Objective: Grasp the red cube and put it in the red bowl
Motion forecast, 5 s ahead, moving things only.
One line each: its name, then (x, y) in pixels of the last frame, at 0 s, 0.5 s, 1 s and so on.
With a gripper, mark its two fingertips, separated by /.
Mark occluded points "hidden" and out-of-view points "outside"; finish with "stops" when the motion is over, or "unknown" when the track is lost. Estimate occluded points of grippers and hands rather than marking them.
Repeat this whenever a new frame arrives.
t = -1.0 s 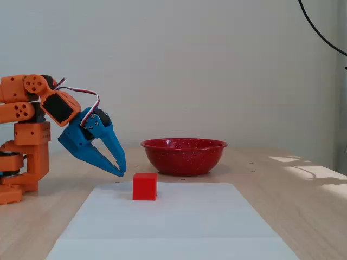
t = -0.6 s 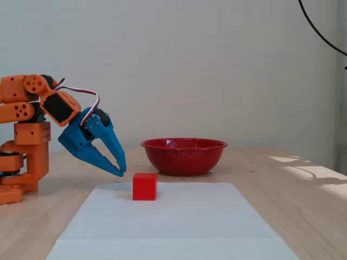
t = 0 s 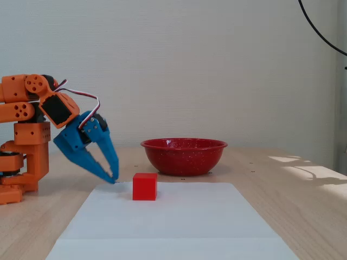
red cube: (145, 187) (145, 187) (145, 187) (145, 187) (145, 187) (145, 187) (145, 187) (145, 187) (145, 187) (137, 187) (144, 157)
blue gripper: (114, 183)/(117, 179) (97, 160)/(100, 157) (102, 142)/(111, 139) (110, 150)/(155, 141) (116, 166)/(181, 145) (121, 180)/(189, 159) (123, 191)/(190, 173) (124, 195)/(184, 183) (128, 196)/(169, 193) (124, 196)/(151, 197) (132, 166)/(158, 167)

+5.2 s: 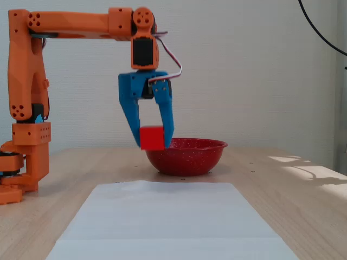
red cube: (152, 138) (175, 99) (181, 107) (194, 149) hidden hidden hidden hidden hidden hidden hidden
blue gripper: (140, 147)/(167, 147) (165, 110)/(189, 104) (172, 113)/(192, 104) (170, 127)/(196, 113) (166, 117)/(177, 113) (166, 101)/(169, 98) (163, 113)/(165, 109) (160, 125)/(161, 120) (156, 136)/(157, 131) (151, 143)/(151, 138) (129, 169)/(132, 165)

